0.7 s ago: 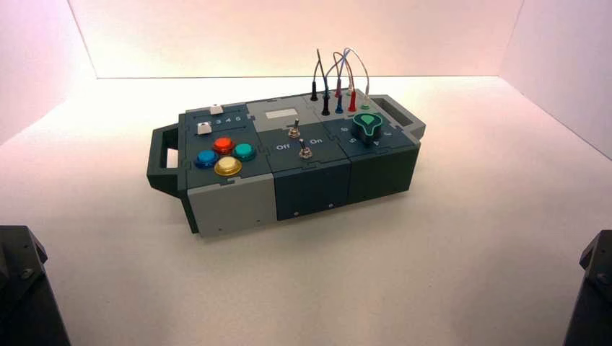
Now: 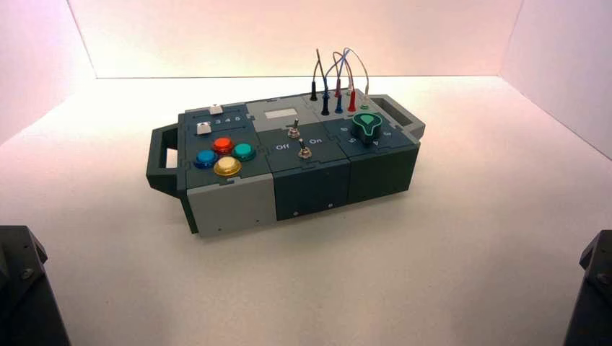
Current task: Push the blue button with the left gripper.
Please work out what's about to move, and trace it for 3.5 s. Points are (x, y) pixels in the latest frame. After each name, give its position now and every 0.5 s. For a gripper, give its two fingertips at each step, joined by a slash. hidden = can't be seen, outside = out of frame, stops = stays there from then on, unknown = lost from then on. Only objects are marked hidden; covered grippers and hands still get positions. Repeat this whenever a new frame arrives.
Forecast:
robot's left gripper: outside (108, 21)/(108, 21) (168, 81)/(168, 81) (188, 115)/(188, 115) (193, 135)/(193, 135) (199, 153)/(199, 153) (211, 151)/(211, 151) (205, 115)/(205, 115)

